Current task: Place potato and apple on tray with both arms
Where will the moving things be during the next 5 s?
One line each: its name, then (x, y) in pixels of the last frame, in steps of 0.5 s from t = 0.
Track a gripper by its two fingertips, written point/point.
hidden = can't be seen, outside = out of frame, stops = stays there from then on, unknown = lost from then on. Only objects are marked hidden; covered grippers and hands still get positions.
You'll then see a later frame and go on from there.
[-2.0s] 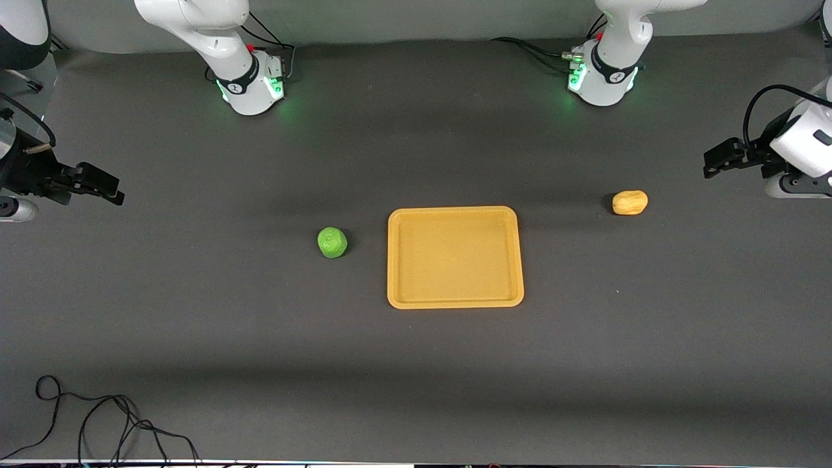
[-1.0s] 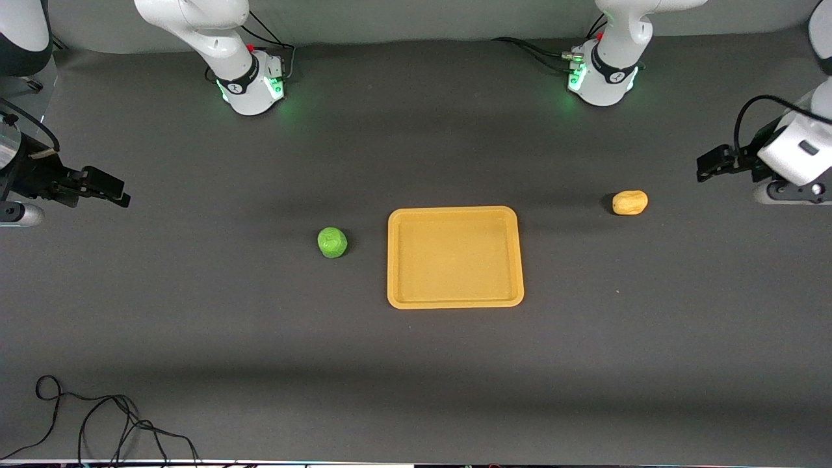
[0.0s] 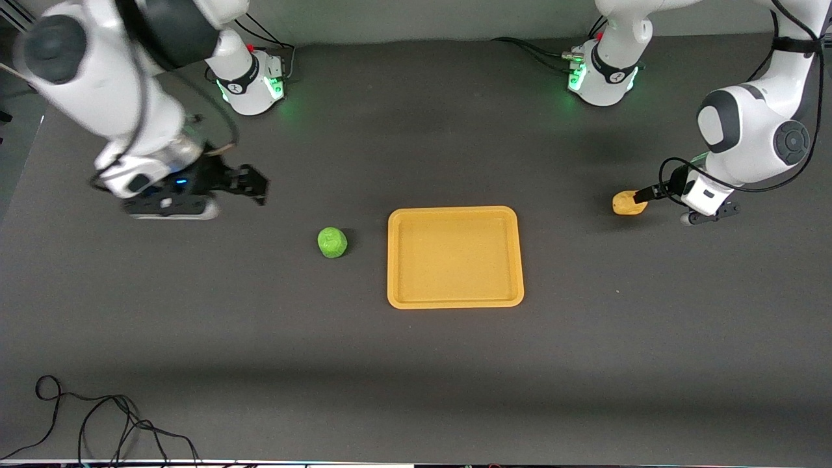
green apple: (331, 242) (331, 242) (331, 242) (331, 242) (333, 243) (334, 246) (317, 246) (290, 235) (281, 233) (273, 234) (273, 234)
yellow potato: (629, 203) (629, 203) (630, 201) (629, 196) (628, 192) (629, 186) (631, 180) (638, 179) (651, 186) (608, 219) (531, 252)
robot's left gripper: (636, 200)/(666, 193) (622, 214)/(647, 201) (622, 215)/(639, 206) (614, 213)/(638, 203) (609, 201)/(635, 189) (607, 186)/(635, 175) (607, 181)/(635, 170) (615, 177)/(642, 169) (638, 183)/(658, 176) (592, 221)/(611, 213) (511, 251)/(529, 245)
robot's right gripper: (215, 201)/(261, 201) (286, 197)/(327, 199) (298, 216)/(334, 218) (309, 239)/(341, 241) (312, 247)/(343, 248) (324, 245)/(347, 245) (311, 250)/(337, 252) (274, 230)/(306, 234) (270, 227)/(302, 232) (262, 229)/(294, 234) (261, 229)/(293, 234)

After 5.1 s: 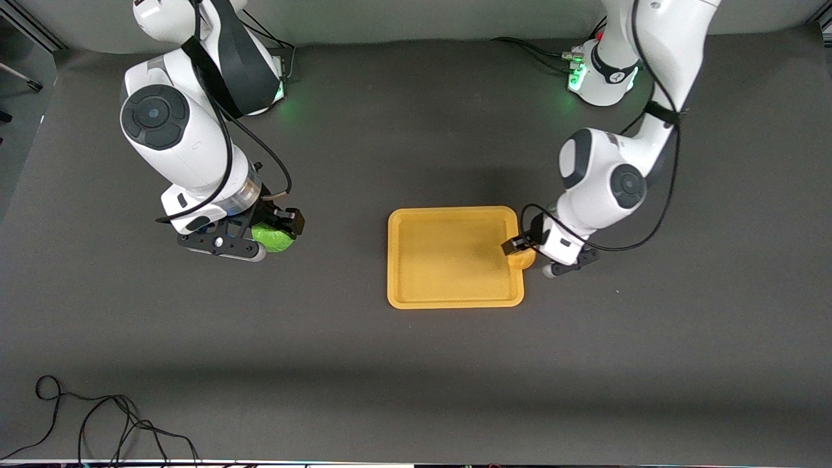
green apple: (273, 234) (271, 235) (270, 235) (285, 235) (318, 234) (352, 236) (393, 246) (434, 256) (439, 261) stops
yellow potato: (521, 256) (505, 263) (498, 260) (493, 253) stops
robot's left gripper: (504, 253)/(522, 246) (486, 260)/(503, 254) (482, 258)/(509, 250) (487, 249)/(516, 240) (545, 249)/(581, 237) (654, 245)/(698, 240) (718, 198)/(771, 200) (737, 174)/(789, 180) (734, 181)/(786, 185) (730, 198)/(783, 202) (719, 224)/(773, 231)
robot's right gripper: (261, 229)/(293, 234) (259, 229)/(291, 235) (259, 230)/(291, 235) (259, 230)/(291, 235) (267, 230)/(300, 235) (362, 222)/(394, 229) (435, 234)/(463, 243) (431, 258)/(455, 265) (424, 261)/(448, 269) (419, 259)/(453, 269) (366, 212)/(410, 226)

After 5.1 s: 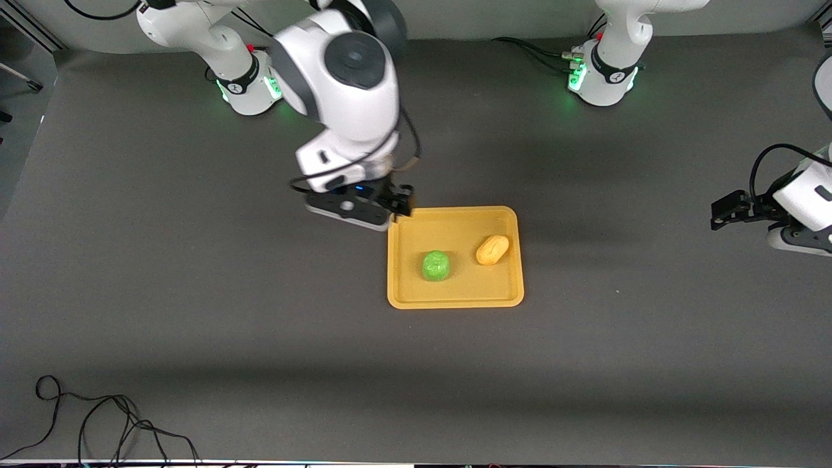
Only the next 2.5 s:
robot's right gripper: (350, 206)/(394, 219) (212, 203)/(263, 211) (90, 204)/(140, 207) (67, 207)/(116, 210) stops

